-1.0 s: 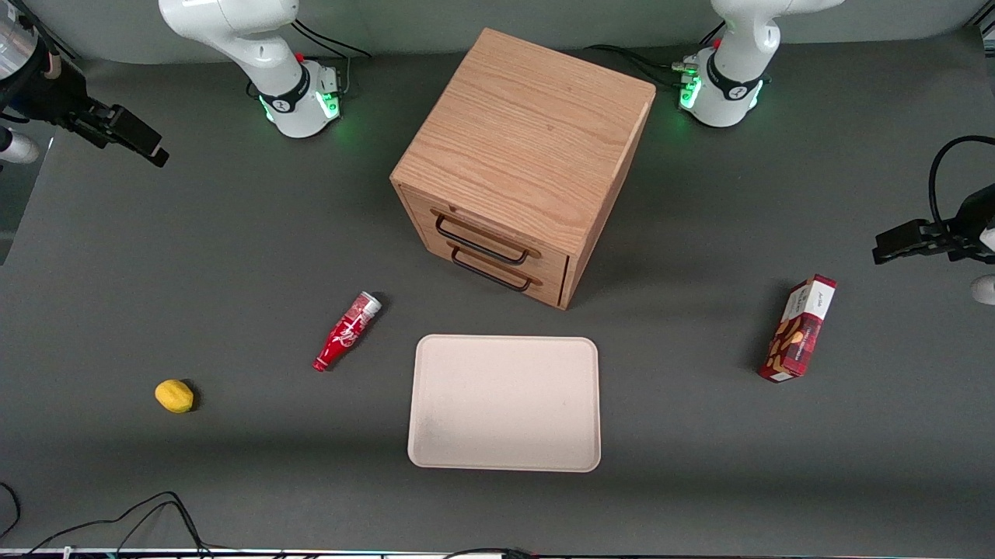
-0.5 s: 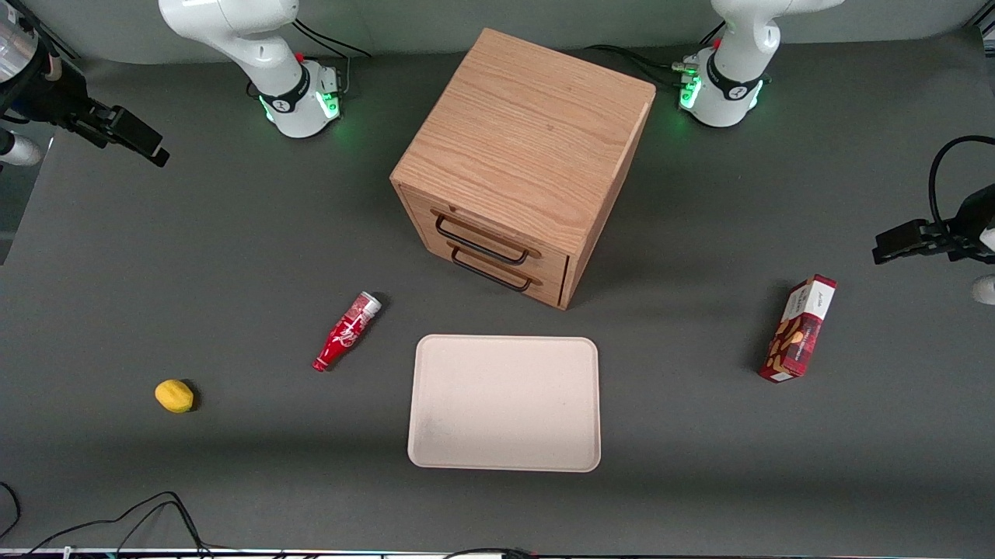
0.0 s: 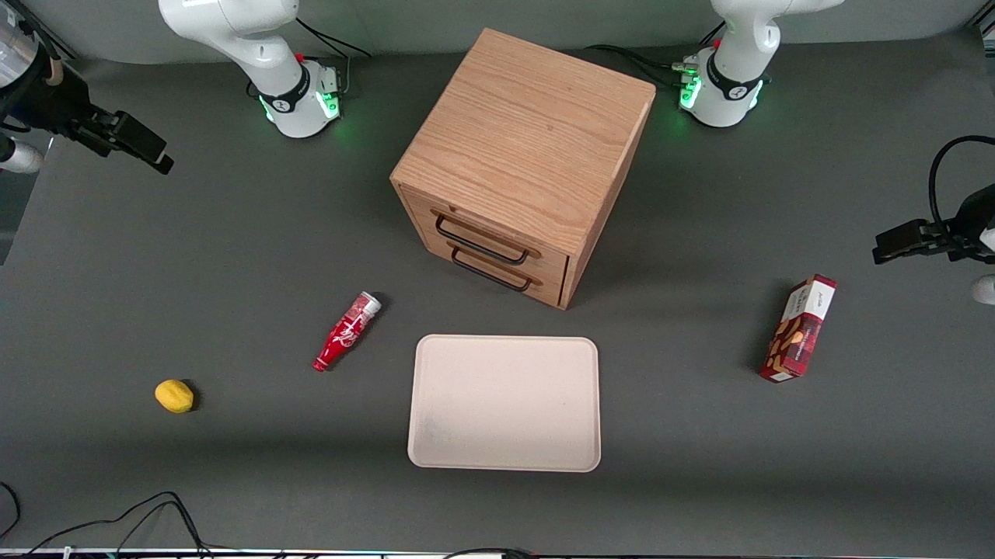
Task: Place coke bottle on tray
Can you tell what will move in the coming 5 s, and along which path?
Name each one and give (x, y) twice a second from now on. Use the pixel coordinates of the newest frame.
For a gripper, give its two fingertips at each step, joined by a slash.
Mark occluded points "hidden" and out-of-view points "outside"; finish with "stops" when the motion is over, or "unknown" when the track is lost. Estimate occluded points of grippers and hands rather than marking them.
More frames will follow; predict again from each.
red coke bottle: (348, 329) (348, 329) (348, 329) (348, 329) (348, 329) (345, 329) (307, 326) (301, 335) (380, 374) (428, 401) (437, 404)
gripper: (114, 154)/(169, 169) (195, 233)/(245, 251) (306, 303)/(342, 330) (338, 317)/(367, 344) (342, 311)/(370, 336) (345, 318)/(362, 332) (324, 322)/(345, 335) (278, 313)/(307, 319) (382, 371)/(409, 373) (427, 390)/(450, 393) (430, 394)/(452, 397)

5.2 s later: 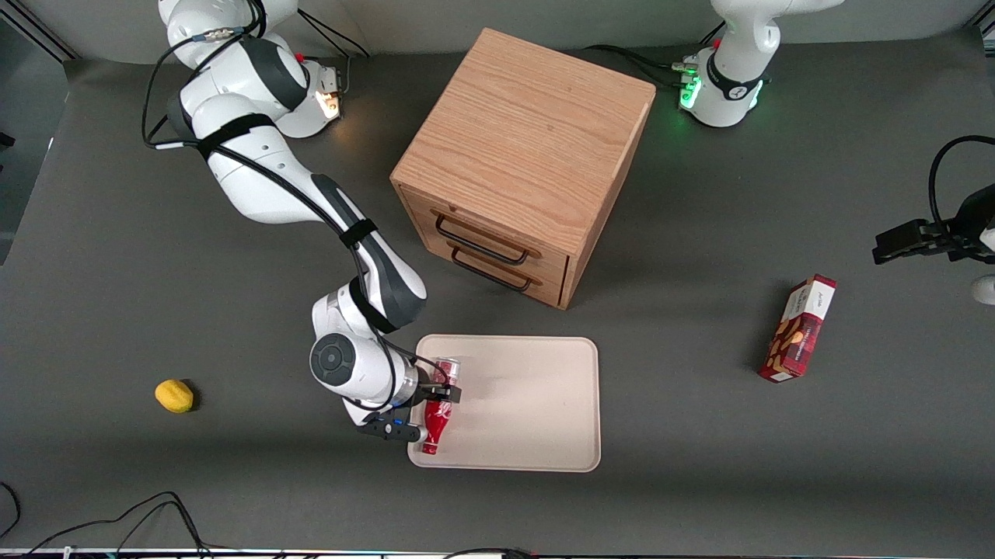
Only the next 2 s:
gripper: (426, 394)/(455, 398) (420, 392)/(458, 398) (395, 402)/(440, 406) (182, 294)/(238, 311) (95, 185)/(147, 203)

